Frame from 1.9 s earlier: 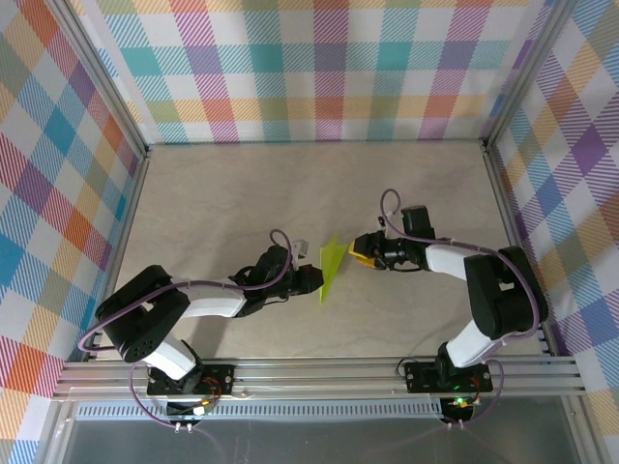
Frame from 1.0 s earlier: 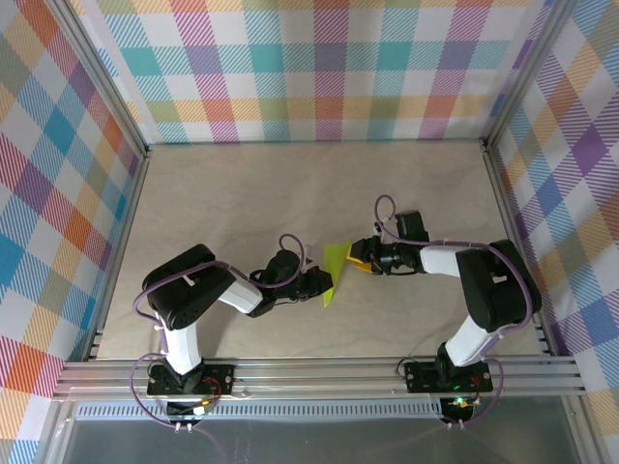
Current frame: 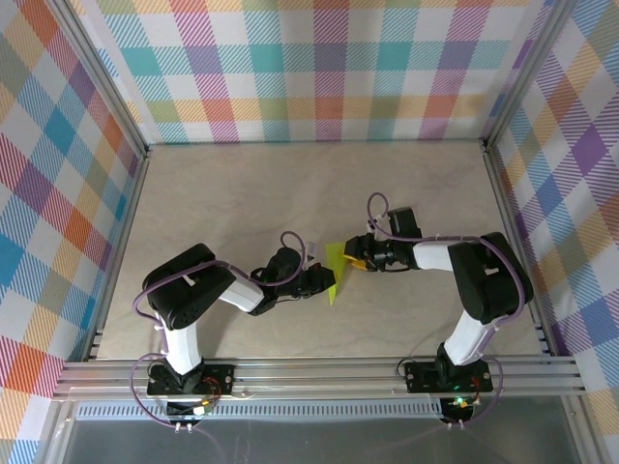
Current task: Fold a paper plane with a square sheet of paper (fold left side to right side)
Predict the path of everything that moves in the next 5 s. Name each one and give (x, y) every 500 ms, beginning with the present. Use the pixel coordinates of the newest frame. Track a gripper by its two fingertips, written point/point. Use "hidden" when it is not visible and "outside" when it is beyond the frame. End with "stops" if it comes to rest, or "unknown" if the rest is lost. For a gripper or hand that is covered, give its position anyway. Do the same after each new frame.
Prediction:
robot's left gripper: (337, 277)/(337, 277) (338, 276)/(338, 276) (337, 276)/(338, 275) (337, 275)/(339, 274) (328, 272)/(336, 269) (330, 269)/(338, 266) (331, 267)/(334, 266) (331, 266)/(331, 266) stops

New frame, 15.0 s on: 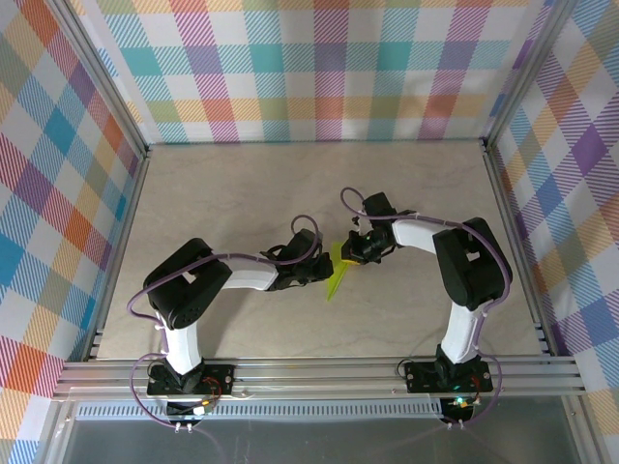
robot's left gripper: (330, 270)/(331, 270) (330, 270)/(332, 270) (325, 262)/(327, 262) (340, 268)/(341, 268) (336, 279)/(336, 279) (335, 281)/(335, 281) stops
robot's right gripper: (343, 260)/(345, 261) (345, 263)/(347, 264) (346, 264)/(346, 264) (346, 264)/(346, 264) (346, 264)/(346, 264) (346, 264)/(346, 264) (346, 258)/(346, 258) (339, 271)/(340, 271) (341, 275)/(341, 275) (342, 273)/(343, 273) (349, 265)/(350, 265)

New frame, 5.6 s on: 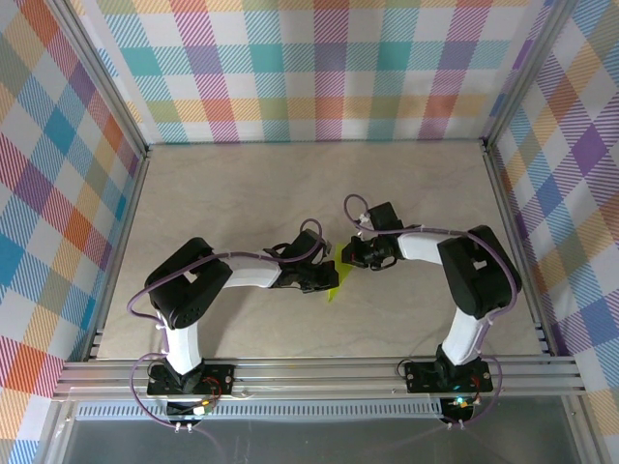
robot's right gripper: (343, 261)/(344, 261) (345, 261)/(346, 262) (352, 253)/(352, 253) (360, 241)/(361, 241) (357, 239)/(357, 239) (340, 270)/(341, 270) stops

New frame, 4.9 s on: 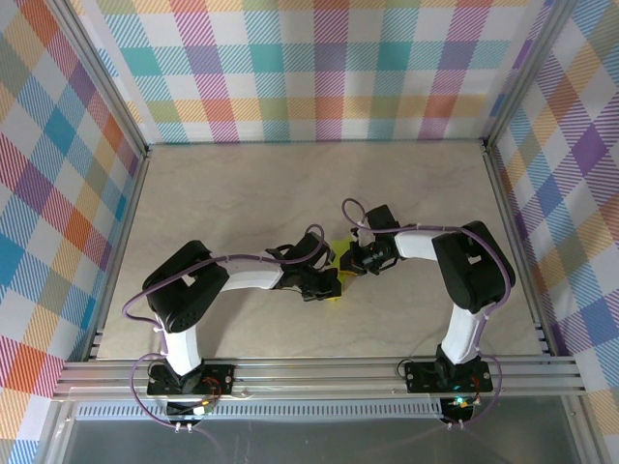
robot's left gripper: (340, 295)/(340, 295) (339, 297)/(339, 297) (339, 298)/(340, 298) (340, 299)/(340, 299) (339, 304)/(339, 304) (342, 284)/(342, 284) (342, 287)/(342, 287) (340, 290)/(341, 290) (340, 291)/(340, 291) (341, 285)/(342, 285) (350, 273)/(350, 273)
robot's right gripper: (342, 271)/(342, 271) (342, 271)/(342, 271) (342, 271)/(342, 271) (342, 271)/(342, 271) (342, 271)/(342, 271) (341, 271)/(342, 271) (341, 272)/(341, 272) (340, 267)/(340, 267) (341, 253)/(341, 253) (344, 257)/(344, 258) (344, 258)/(345, 258)

